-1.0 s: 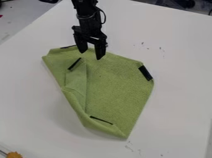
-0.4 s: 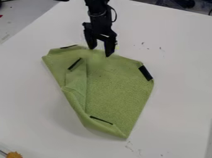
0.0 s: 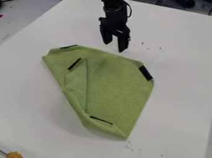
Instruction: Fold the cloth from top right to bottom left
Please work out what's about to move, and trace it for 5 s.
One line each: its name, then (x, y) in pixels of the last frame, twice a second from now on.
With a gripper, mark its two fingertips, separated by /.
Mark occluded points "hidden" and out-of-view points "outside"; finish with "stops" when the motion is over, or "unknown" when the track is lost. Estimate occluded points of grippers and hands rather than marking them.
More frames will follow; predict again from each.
black robot gripper: (107, 44)/(121, 52) (117, 50)/(132, 58) (130, 55)/(148, 64) (134, 69)/(152, 77) (137, 71)/(150, 76) (141, 72)/(146, 74) (142, 72)/(148, 75) (143, 69)/(156, 75) (144, 67)/(164, 76) (145, 70)/(165, 79) (143, 71)/(160, 80)

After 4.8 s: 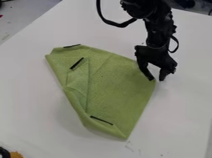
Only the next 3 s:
green cloth: (103, 87) (103, 87) (103, 86) (100, 85) (96, 86) (90, 89) (83, 92)
black robot gripper: (143, 71)/(161, 81) (143, 71)/(158, 79) (146, 74)/(150, 75) (134, 64)/(138, 66) (114, 62)/(118, 64) (81, 71)/(89, 73) (48, 79)/(59, 82)

